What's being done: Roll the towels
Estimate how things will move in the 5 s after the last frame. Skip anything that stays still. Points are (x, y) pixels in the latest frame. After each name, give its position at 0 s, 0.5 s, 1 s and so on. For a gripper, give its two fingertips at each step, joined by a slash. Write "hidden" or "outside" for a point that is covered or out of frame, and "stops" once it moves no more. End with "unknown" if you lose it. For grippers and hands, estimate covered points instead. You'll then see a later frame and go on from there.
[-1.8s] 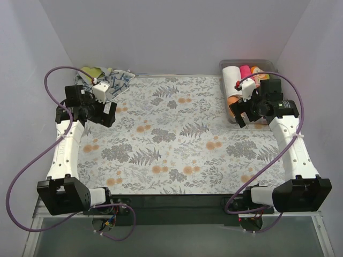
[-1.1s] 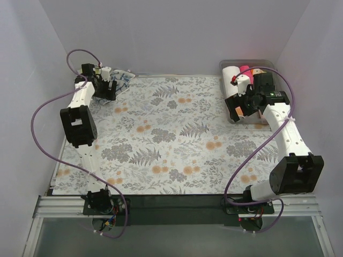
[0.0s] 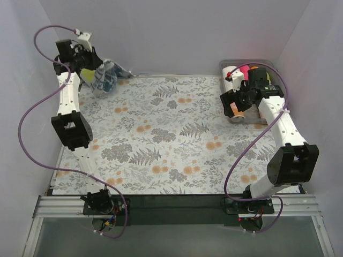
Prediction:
blue patterned towel: (109, 76) (125, 64) (154, 126) (152, 131) (151, 136) (152, 138) (165, 131) (176, 125) (182, 127) (181, 129) (174, 129)
robot's left gripper: (107, 60)/(107, 60) (118, 48)/(118, 48) (139, 137)/(139, 137) (117, 146)/(124, 151) (118, 134)/(126, 134) (122, 143)/(130, 148) (134, 146)/(140, 152) (161, 153)/(164, 160) (165, 160)/(165, 161) (151, 132)/(151, 132) (141, 124)/(148, 124)
robot's right gripper: (225, 112)/(240, 104) (220, 108)/(235, 99) (209, 117)/(221, 107) (187, 122)/(194, 116) (177, 130)/(181, 125) (181, 122)/(181, 122) (199, 92)/(199, 92) (202, 95)/(202, 95) (205, 99)/(205, 99) (209, 97)/(209, 97) (205, 107)/(205, 107)

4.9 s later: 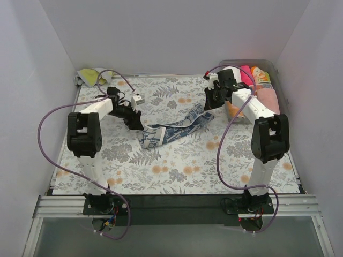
blue patterned towel: (174, 129) (174, 129) (174, 128) (176, 122) (177, 116) (174, 118) (167, 126) (166, 129) stops
robot's left gripper: (142, 127)/(147, 127) (161, 126)/(170, 128) (161, 128)/(171, 128) (163, 130)/(168, 130) (155, 117)/(155, 117) (127, 98)/(127, 98) (120, 110)/(120, 110) (119, 109)/(122, 108) (125, 110)/(130, 108) (136, 129)/(142, 129) (112, 131)/(118, 132)
robot's right gripper: (205, 108)/(205, 108) (205, 106)/(205, 106) (206, 106)/(206, 106) (206, 107)/(206, 107) (211, 103)/(211, 103) (218, 87)/(218, 87) (225, 99)/(225, 99) (207, 101)/(215, 101) (205, 112)/(207, 111) (202, 128)/(203, 128) (204, 132)/(205, 131)

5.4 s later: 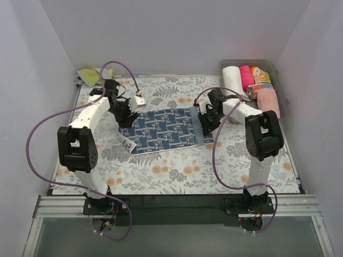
blue patterned towel: (166, 130) (166, 131) (165, 132) (164, 133) (163, 133) (159, 134) stops
robot's left gripper: (130, 126)/(135, 128) (139, 143)/(144, 145) (112, 146)/(118, 149) (123, 141)/(128, 142) (123, 159)/(125, 159) (116, 159)/(118, 160) (116, 159)/(118, 160) (116, 159)/(118, 159) (116, 157)/(119, 158) (118, 122)/(123, 123) (112, 114)/(117, 111)
robot's right gripper: (204, 135)/(205, 134) (205, 136)/(206, 136) (206, 139)/(207, 138) (206, 138)/(206, 138) (211, 147)/(211, 147) (209, 151)/(209, 151) (205, 148)/(205, 148) (203, 144)/(203, 144) (204, 147)/(205, 145) (199, 112)/(202, 109) (201, 112)/(205, 110)

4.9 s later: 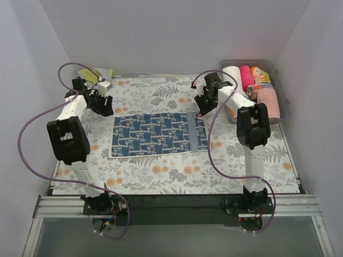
blue patterned towel: (159, 135) (159, 135) (159, 135) (159, 134) (159, 134) (159, 134) (159, 134) (159, 134) (159, 134) (159, 130) (161, 127)
robot's left gripper: (112, 113)/(117, 111) (111, 114)/(117, 112) (111, 111)/(116, 109) (111, 111)/(117, 109) (111, 109)/(116, 107) (110, 110)/(117, 107) (111, 111)/(117, 108) (114, 116)/(119, 113) (117, 117)/(119, 116) (118, 112)/(118, 112) (118, 111)/(118, 111)
robot's right gripper: (202, 114)/(205, 112) (202, 112)/(205, 110) (202, 112)/(205, 111) (202, 107)/(205, 105) (201, 108)/(204, 107) (199, 110)/(203, 108) (200, 109)/(201, 108) (200, 109)/(200, 109) (200, 109)/(200, 109) (202, 105)/(202, 105) (204, 100)/(204, 100)

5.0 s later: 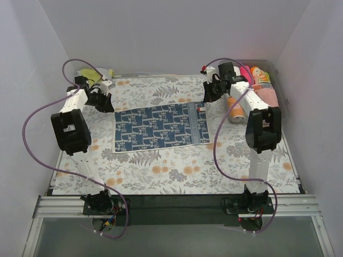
blue patterned towel: (161, 127) (162, 136) (162, 138) (162, 139) (162, 140) (162, 139) (161, 139) (160, 140) (160, 140) (157, 137) (155, 137)
robot's left gripper: (118, 111)/(118, 111) (116, 135)/(116, 135) (117, 144)/(117, 144) (115, 142)/(115, 142) (116, 149)/(116, 149) (115, 142)/(115, 142) (114, 142)/(115, 142) (112, 130)/(116, 130) (120, 129)/(122, 129) (123, 128)/(123, 128) (120, 112)/(123, 111)
robot's right gripper: (204, 100)/(204, 100) (209, 121)/(209, 121) (209, 129)/(209, 129) (210, 126)/(210, 126) (210, 138)/(210, 138) (210, 133)/(210, 133) (208, 141)/(209, 139) (204, 133)/(208, 128) (204, 138)/(205, 137) (203, 136)/(204, 135) (199, 146)/(200, 144)

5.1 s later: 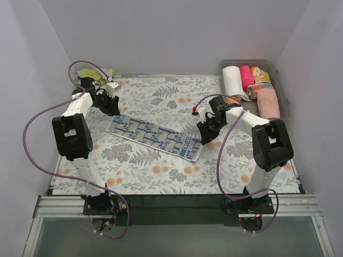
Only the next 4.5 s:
blue patterned towel: (155, 138) (155, 133) (163, 131) (163, 131) (162, 131) (160, 132) (158, 133) (154, 135) stops
robot's left gripper: (120, 113)/(123, 112) (121, 129)/(124, 128) (130, 143)/(131, 143) (127, 143)/(130, 142) (119, 134)/(123, 133) (118, 134)/(122, 132) (115, 130)/(121, 128) stops
robot's right gripper: (202, 144)/(203, 143) (202, 134)/(203, 133) (205, 119)/(211, 117) (207, 122)/(212, 121) (204, 122)/(206, 121) (208, 120)/(208, 120) (192, 121)/(192, 121) (175, 130)/(175, 130) (173, 129)/(173, 129) (170, 128)/(170, 128)

